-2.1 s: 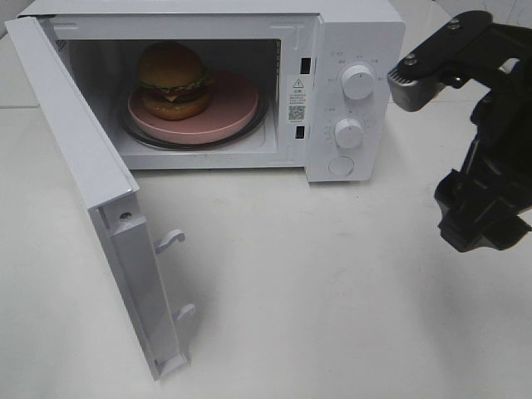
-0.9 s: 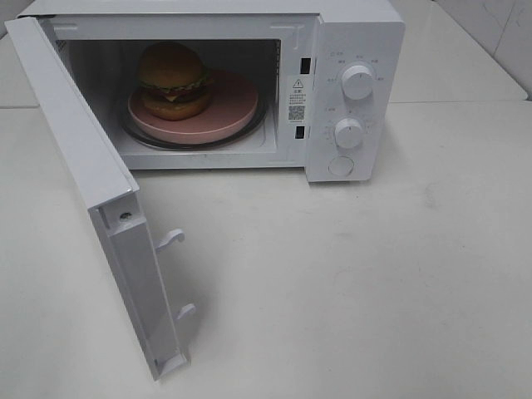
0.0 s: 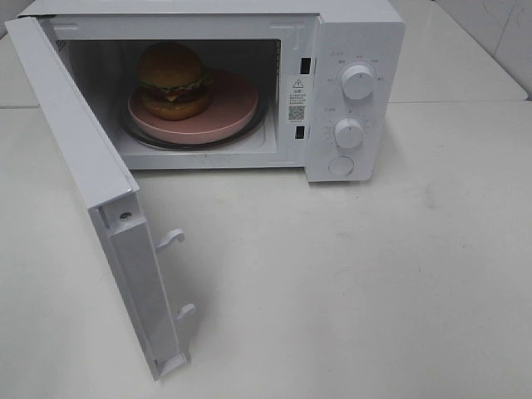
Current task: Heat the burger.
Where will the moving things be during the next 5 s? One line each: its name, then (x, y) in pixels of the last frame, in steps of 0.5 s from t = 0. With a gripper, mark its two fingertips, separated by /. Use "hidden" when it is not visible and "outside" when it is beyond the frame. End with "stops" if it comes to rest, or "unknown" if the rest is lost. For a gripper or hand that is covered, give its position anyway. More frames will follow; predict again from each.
white microwave door: (100, 191) (100, 191) (100, 191) (100, 191) (100, 191) (100, 191) (100, 191) (100, 191) (100, 191) (100, 191) (142, 159)
left gripper: outside outside outside outside outside outside outside outside outside (39, 170)/(45, 174) (100, 154)/(105, 158)

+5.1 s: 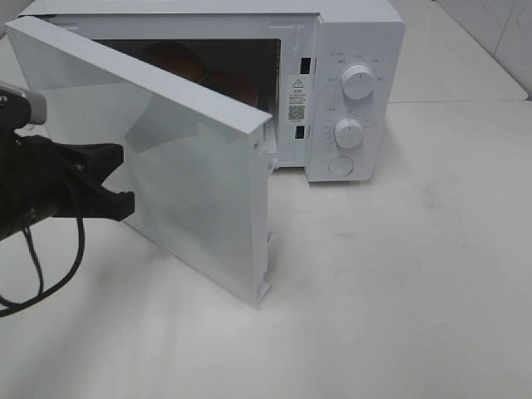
white microwave door: (152, 151) (171, 123) (172, 106) (172, 101) stops
left gripper: (115, 150)/(121, 154) (156, 105)/(163, 107) (185, 88)/(192, 90) (219, 87)/(226, 89) (224, 124)/(231, 126) (213, 187)/(223, 191) outside outside outside outside outside

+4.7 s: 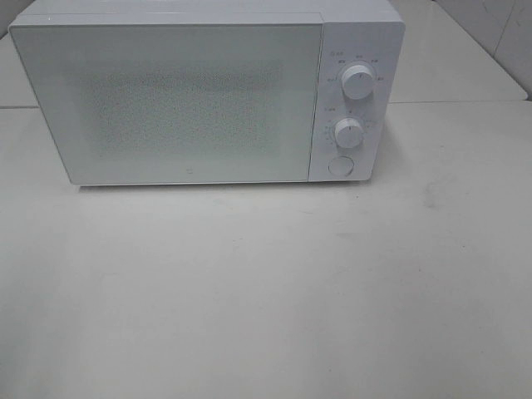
right gripper: outside outside outside outside outside outside outside outside (460, 101)/(466, 92) (419, 105)/(442, 104) (395, 125)/(456, 126)

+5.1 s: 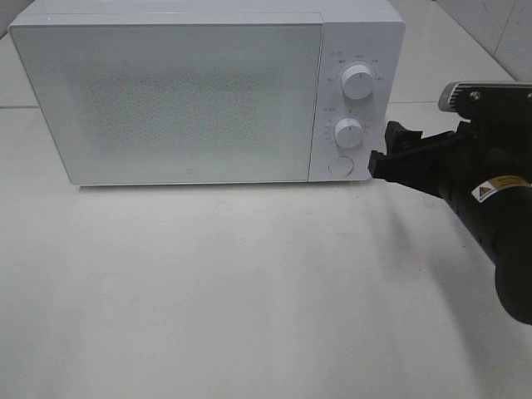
right gripper: (391, 129)/(462, 130) (349, 150)/(415, 150) (326, 146)/(390, 147) (320, 131)/(381, 132) (318, 126)/(378, 128) (326, 126)/(370, 128) (334, 126)/(363, 129) (335, 125)/(363, 131) (339, 121)/(361, 138) stops

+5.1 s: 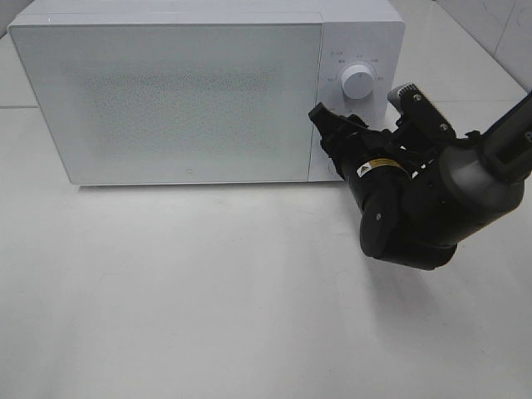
right gripper: (343, 121)/(360, 140) (346, 119)/(354, 145) (349, 118)/(349, 146) (351, 118)/(344, 146) (354, 118)/(340, 145) (356, 118)/(339, 145) (356, 118)/(339, 145) (355, 115)/(341, 149) (353, 114)/(339, 167) (329, 159)/(332, 178) (304, 205)/(325, 189)

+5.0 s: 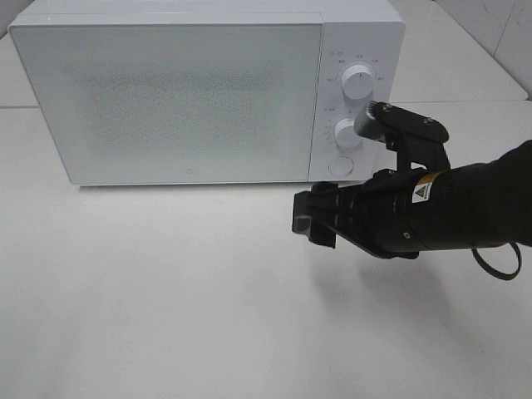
right gripper: (303, 208)/(324, 190) (364, 281)/(397, 239) (454, 317)/(481, 272) outside outside outside outside outside outside (527, 101)/(530, 91) (509, 100)/(515, 89)

